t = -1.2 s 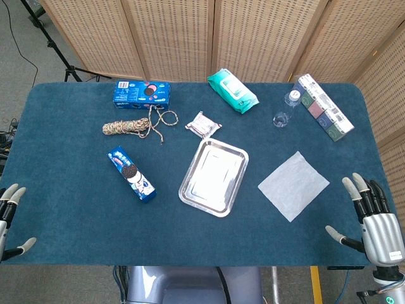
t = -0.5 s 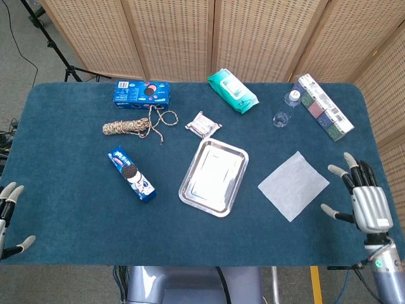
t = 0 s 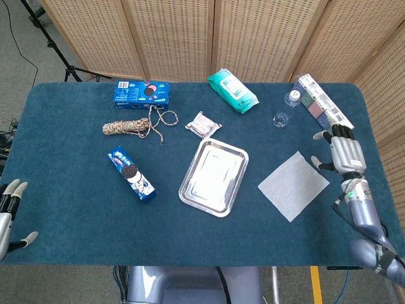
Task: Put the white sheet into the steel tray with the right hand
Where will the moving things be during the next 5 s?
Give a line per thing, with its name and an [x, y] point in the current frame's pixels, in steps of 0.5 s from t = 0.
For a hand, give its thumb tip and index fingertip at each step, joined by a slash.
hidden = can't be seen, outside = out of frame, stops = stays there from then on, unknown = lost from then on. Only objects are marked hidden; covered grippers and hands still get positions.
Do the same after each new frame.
white sheet: [294, 186] [294, 186] [294, 186] [294, 186] [294, 186] [292, 187] [287, 189] [259, 188] [233, 186] [224, 183] [209, 181]
left hand: [37, 232]/[27, 183] [39, 229]/[30, 180] [40, 228]/[32, 179] [41, 227]/[33, 179] [42, 227]/[33, 180] [42, 228]/[34, 180] [43, 229]/[35, 181] [42, 230]/[35, 181] [41, 230]/[34, 181] [38, 229]/[30, 180] [37, 228]/[28, 179]
right hand: [312, 158]/[314, 137] [305, 157]/[303, 139] [303, 161]/[301, 146] [303, 162]/[301, 150] [302, 162]/[301, 152] [300, 162]/[299, 154] [297, 163]/[296, 157] [270, 163]/[268, 157] [242, 161]/[239, 155] [231, 157]/[229, 151] [216, 158]/[215, 151]

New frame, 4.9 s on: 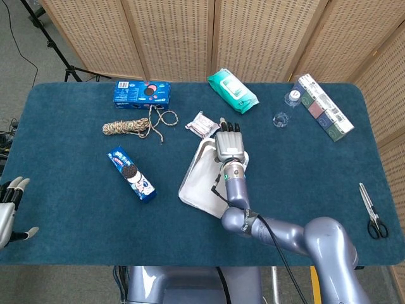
left hand: [38, 228]/[29, 179] [37, 228]/[28, 179] [38, 228]/[30, 180] [41, 230]/[35, 182] [42, 231]/[37, 183] stops
right hand: [216, 158]/[215, 152] [212, 154]/[211, 135] [206, 155]/[203, 120] [205, 175]/[193, 150] [211, 195]/[200, 182] [215, 199]/[205, 187] [220, 197]/[212, 184] [221, 193]/[214, 180] [218, 189]/[210, 176] [216, 185]/[206, 167] [229, 184]/[214, 147]

